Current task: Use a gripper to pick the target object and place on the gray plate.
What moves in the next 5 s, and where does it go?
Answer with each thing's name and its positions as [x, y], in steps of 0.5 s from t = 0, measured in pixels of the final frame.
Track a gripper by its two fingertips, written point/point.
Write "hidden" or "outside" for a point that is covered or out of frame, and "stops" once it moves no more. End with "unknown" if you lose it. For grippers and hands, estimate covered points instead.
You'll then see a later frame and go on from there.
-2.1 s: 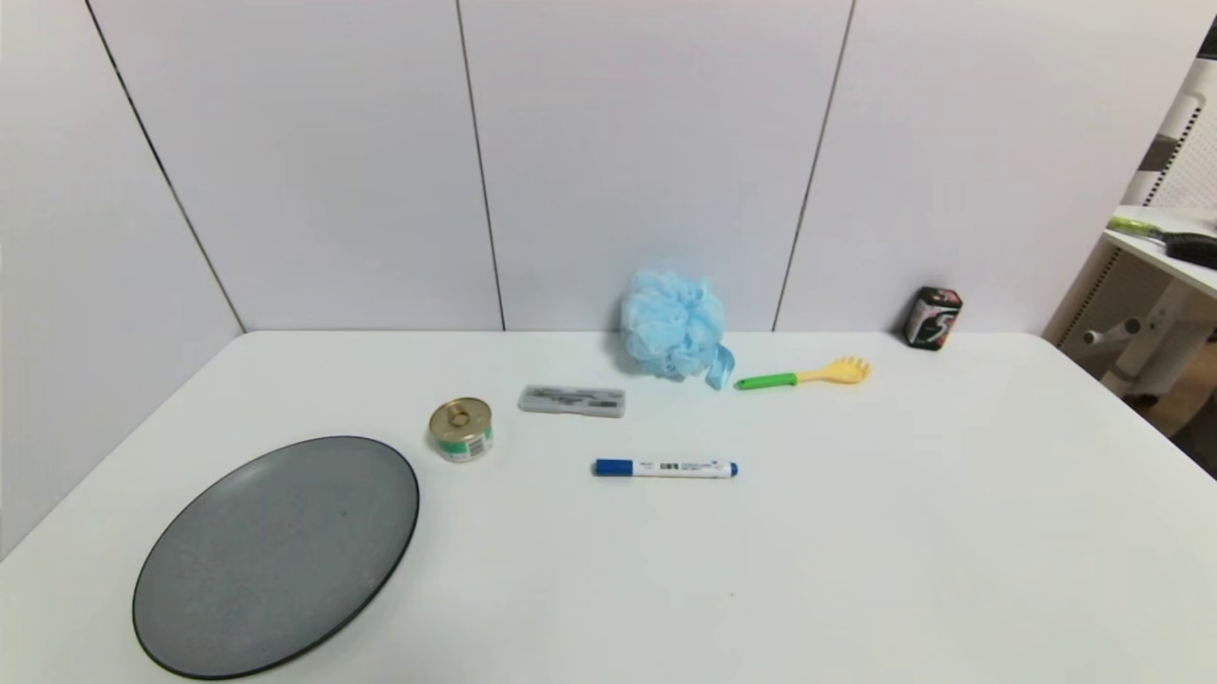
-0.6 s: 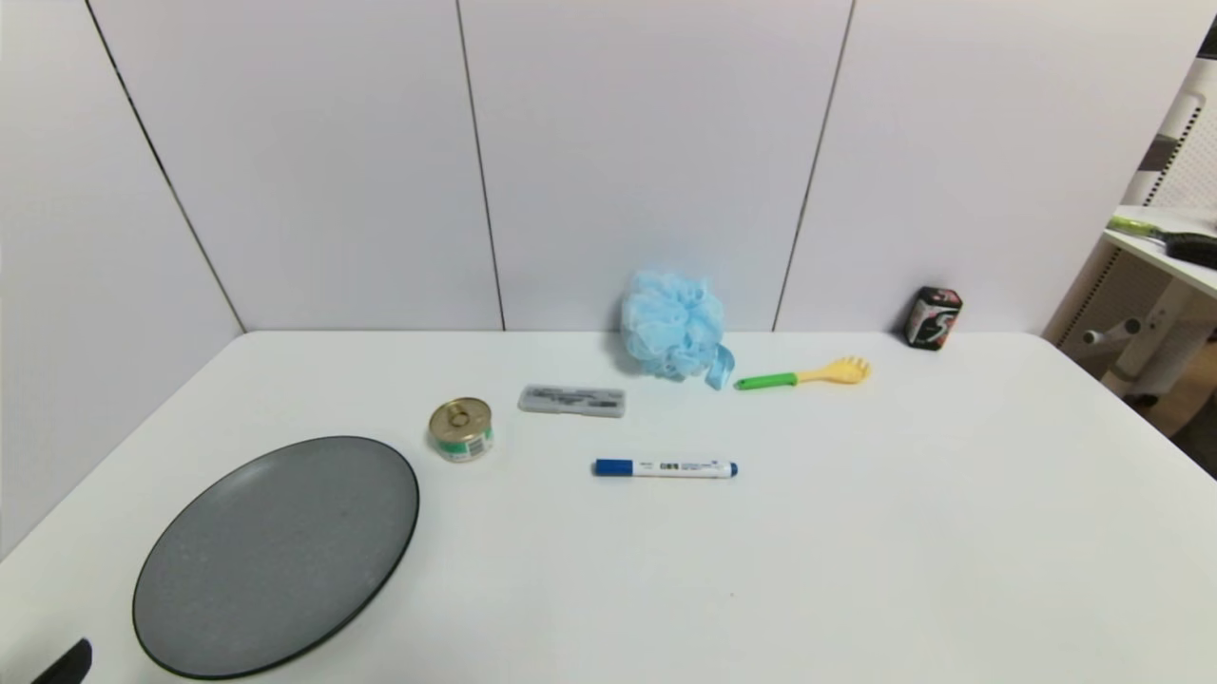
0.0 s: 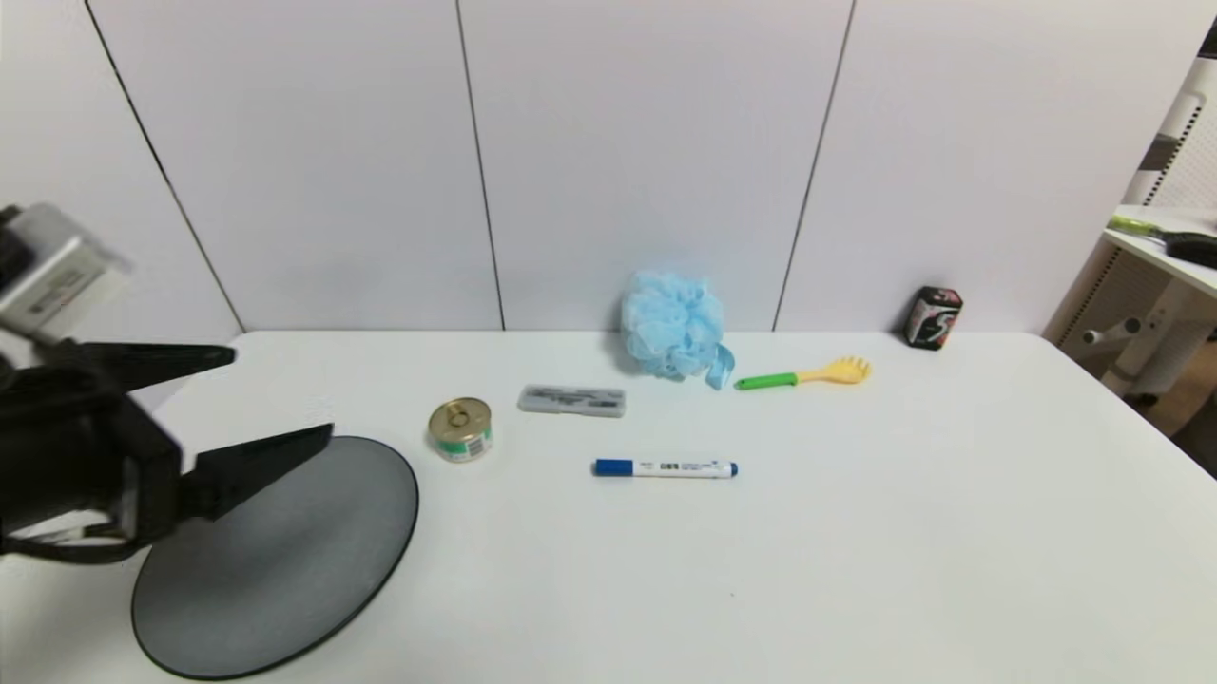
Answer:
light blue bath pouf: [673, 327] [673, 327] [673, 327] [673, 327] [673, 327] [675, 326] [677, 325] [679, 325] [681, 325] [675, 318] [647, 292]
robot's left gripper: [225, 354]/[316, 427] [466, 316]/[537, 374] [570, 318]/[647, 354] [628, 316]/[705, 342] [645, 306]/[718, 325] [658, 305]/[728, 326] [652, 299]/[718, 322] [652, 301]/[717, 325] [670, 307]/[698, 318] [682, 311]/[684, 312] [653, 265]/[655, 266]

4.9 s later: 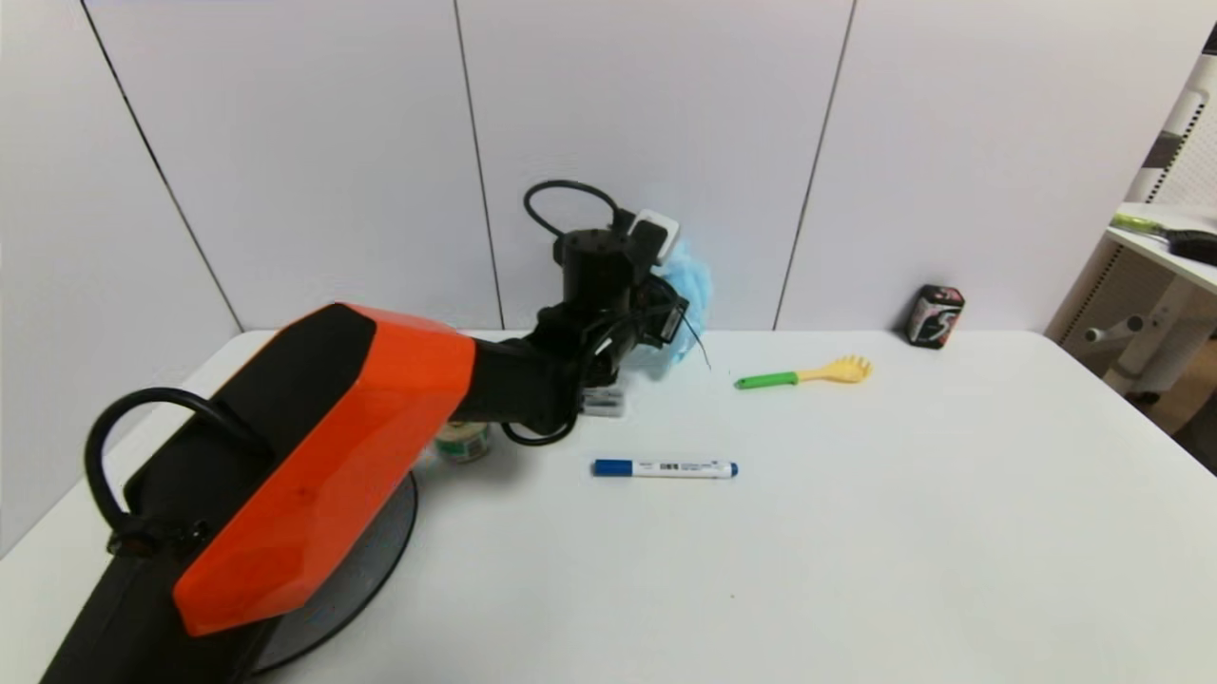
light blue bath pouf: [660, 298] [562, 249] [393, 284] [282, 409] [262, 501] [255, 507] [236, 507] [226, 511] stops
robot's left gripper: [661, 275]/[663, 276] [570, 215]/[572, 216] [377, 239]/[380, 240] [256, 389]/[260, 390] [255, 480]/[257, 481] [219, 457]/[286, 481] [149, 401]/[258, 435] [9, 313]/[164, 346] outside/[11, 446] outside/[52, 632] outside

